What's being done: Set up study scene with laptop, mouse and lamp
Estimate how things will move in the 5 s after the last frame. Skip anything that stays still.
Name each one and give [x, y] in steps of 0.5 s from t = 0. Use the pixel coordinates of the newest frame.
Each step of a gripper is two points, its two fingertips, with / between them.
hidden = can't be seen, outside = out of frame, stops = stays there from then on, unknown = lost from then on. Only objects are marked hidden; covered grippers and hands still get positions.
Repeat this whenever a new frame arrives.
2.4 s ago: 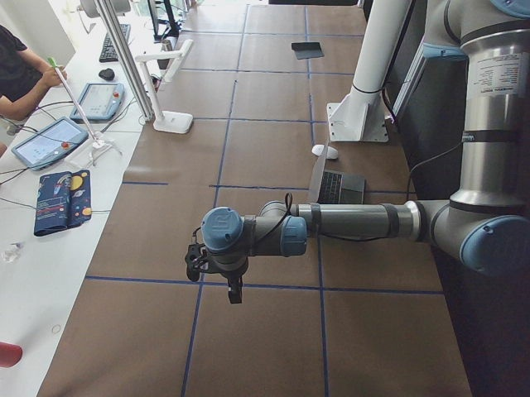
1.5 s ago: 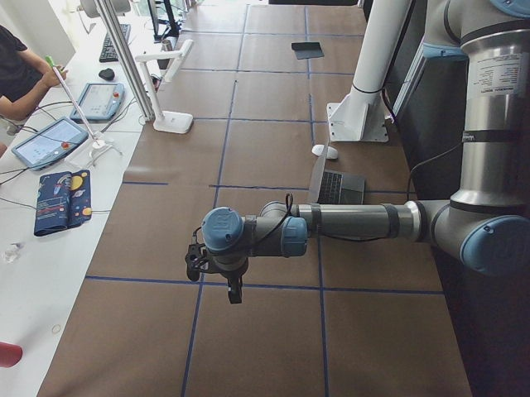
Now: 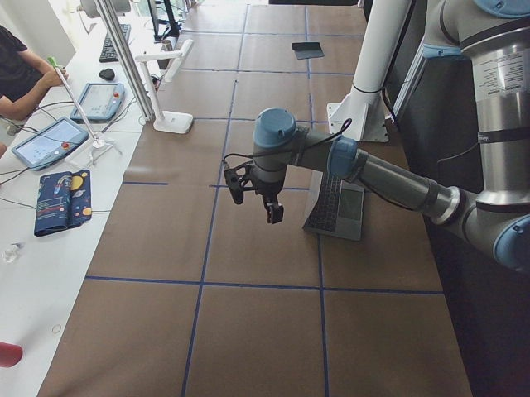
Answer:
grey open laptop: [333, 199] [333, 199] [333, 199] [333, 199] [333, 199] [333, 199] [336, 201] [340, 202] [319, 199] [287, 188] [260, 175]
robot's left gripper: [270, 222]/[259, 196] [297, 177]/[277, 160] [312, 164]/[288, 155] [324, 164]/[299, 159] [332, 165]/[307, 161] [336, 166]/[312, 163] [337, 169]/[315, 166] [323, 169]/[320, 168] [302, 163]/[301, 163] [270, 152]/[269, 152] [240, 139]/[239, 139]

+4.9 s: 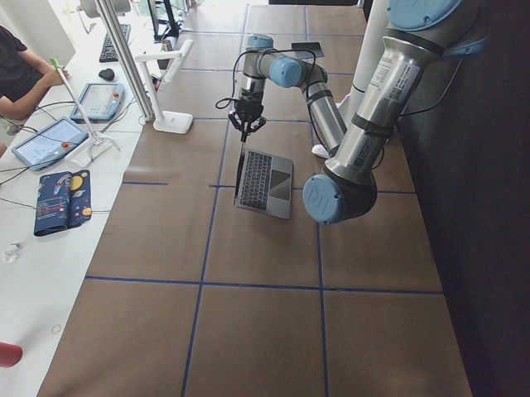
grey open laptop: [262, 179] [255, 160] [249, 140] [245, 125] [248, 119] stops
robot's left gripper: [245, 142]/[244, 142] [229, 126]/[227, 126] [224, 106]/[223, 106] [226, 93]/[225, 92] [228, 88]/[227, 88] [227, 89]/[225, 89] [235, 88]/[218, 85] [248, 92]/[229, 85] [265, 105]/[249, 93] [274, 111]/[259, 96] [275, 110]/[261, 96]
robot's right gripper: outside outside outside outside outside outside outside outside [252, 4]/outside [267, 20]/[271, 14] [288, 28]/[289, 22]

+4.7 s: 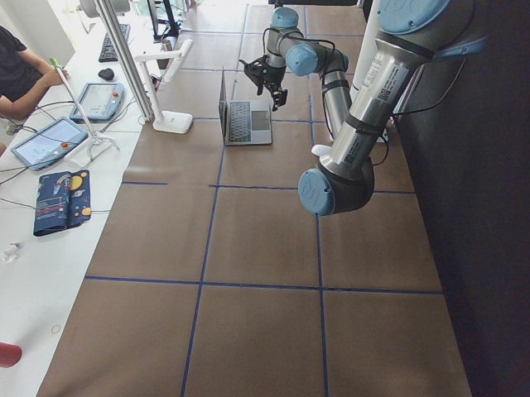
robot's left gripper: [274, 111]/[260, 96] [276, 110]/[263, 96] [281, 110]/[268, 96] stops
robot's right gripper: [277, 24]/[279, 18] [292, 31]/[294, 24] [300, 37]/[300, 30] [308, 42]/[307, 34] [311, 45]/[309, 37] [312, 47]/[310, 40] [311, 47]/[310, 44] [309, 45]/[309, 45] [304, 45]/[304, 45] [292, 52]/[292, 52] [277, 67]/[277, 66]

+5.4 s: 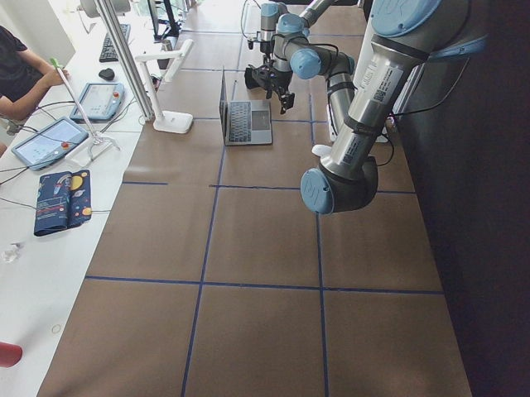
black mouse pad: [260, 79] [250, 86] stops
robot's left gripper: [282, 114]/[269, 100] [282, 114]/[269, 100] [282, 114]/[268, 100] [282, 113]/[268, 99] [282, 113]/[268, 99] [282, 113]/[268, 99] [282, 114]/[268, 100] [285, 116]/[273, 103] [294, 128]/[285, 113] [303, 143]/[301, 127] [319, 153]/[319, 138]
robot's right gripper: [266, 77]/[266, 77] [257, 86]/[257, 86] [254, 87]/[254, 86] [256, 84]/[256, 83] [257, 84]/[257, 84] [256, 85]/[256, 85] [256, 86]/[255, 82] [251, 80]/[251, 74] [244, 70]/[245, 64] [243, 55]/[244, 46] [247, 35]/[245, 25]

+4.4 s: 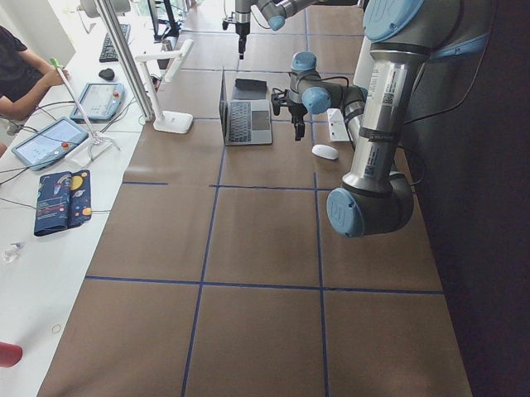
white computer mouse: [325, 152] [325, 152] [325, 152] [324, 150] [321, 144] [318, 138] [303, 122] [280, 101] [262, 84] [258, 84] [253, 84]
robot's left gripper: [298, 140]/[294, 124] [316, 151]/[316, 136] [323, 158]/[323, 143] [326, 159]/[327, 144] [326, 157]/[326, 146] [325, 150]/[324, 140] [302, 124]/[302, 114] [278, 102]/[277, 93] [262, 89]/[262, 80] [257, 84]/[256, 75] [255, 90]/[255, 81]
robot's right gripper: [242, 60]/[244, 52] [246, 38]/[245, 28] [248, 32]/[246, 22] [248, 32]/[246, 22] [248, 32]/[246, 22] [248, 31]/[246, 21] [251, 27]/[248, 17] [256, 12]/[253, 2] [258, 4]/outside stops

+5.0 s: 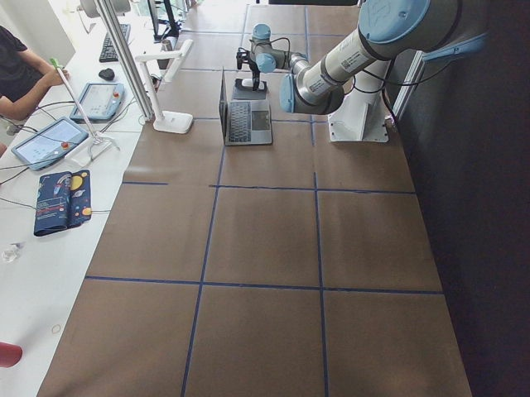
robot's left gripper: [255, 90]/[255, 82] [255, 92]/[254, 83] [255, 92]/[253, 79] [251, 90]/[249, 76] [254, 94]/[252, 79] [258, 112]/[255, 96] [263, 128]/[262, 111] [263, 148]/[265, 131] [256, 182]/[260, 162] [239, 235]/[246, 210] [236, 296]/[243, 266]
robot's right gripper: [259, 3]/outside [259, 3]/outside [260, 3]/outside [260, 3]/outside [259, 2]/outside [260, 2]/outside [261, 2]/outside [272, 0]/outside outside stops

